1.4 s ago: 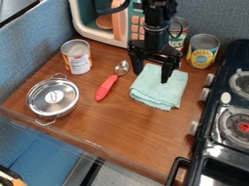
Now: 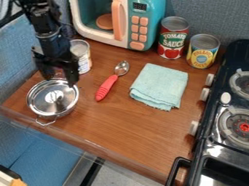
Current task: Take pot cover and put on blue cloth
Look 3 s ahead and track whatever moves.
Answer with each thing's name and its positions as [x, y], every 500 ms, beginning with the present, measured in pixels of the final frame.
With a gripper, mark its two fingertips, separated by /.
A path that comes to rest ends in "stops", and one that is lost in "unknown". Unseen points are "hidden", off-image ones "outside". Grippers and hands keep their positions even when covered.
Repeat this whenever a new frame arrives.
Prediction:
silver pot lid: [53, 97] [53, 97] [64, 93] [94, 81] [124, 70] [142, 71] [153, 80]
black robot gripper: [48, 79]/[72, 87] [46, 89]/[66, 95] [57, 91]/[74, 95] [88, 80]/[99, 83] [118, 70]/[125, 71] [137, 70]/[142, 71] [148, 79]/[153, 80]

